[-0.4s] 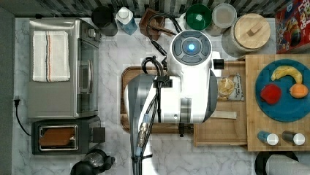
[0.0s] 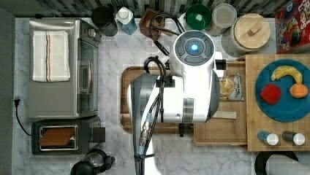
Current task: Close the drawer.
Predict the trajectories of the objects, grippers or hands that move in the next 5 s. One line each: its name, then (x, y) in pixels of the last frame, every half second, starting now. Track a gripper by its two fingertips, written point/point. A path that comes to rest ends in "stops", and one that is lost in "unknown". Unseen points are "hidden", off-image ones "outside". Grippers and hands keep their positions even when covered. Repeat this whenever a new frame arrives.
wooden drawer with black handle: (219, 103) (219, 103) (219, 103) (219, 103) (219, 103) (219, 103) (219, 103) (221, 103) (230, 103) (240, 103) (250, 103)
bag of potato chips: (222, 88) (222, 88) (222, 88) (222, 88) (222, 88) (222, 88) (222, 88) (223, 88) (232, 88) (241, 88) hidden
pale rectangular bar: (223, 115) (223, 115) (223, 115) (223, 115) (223, 115) (223, 115) (223, 115) (224, 115) (232, 115) (242, 115) hidden
robot gripper: (189, 77)/(186, 77) (181, 79)/(178, 80) (173, 81)/(170, 82) (163, 85)/(159, 87) (153, 91)/(151, 93) (167, 91)/(166, 95) (175, 94)/(174, 98) (183, 96)/(182, 100) (191, 96)/(191, 100) (201, 96)/(201, 100) (214, 96)/(213, 100)

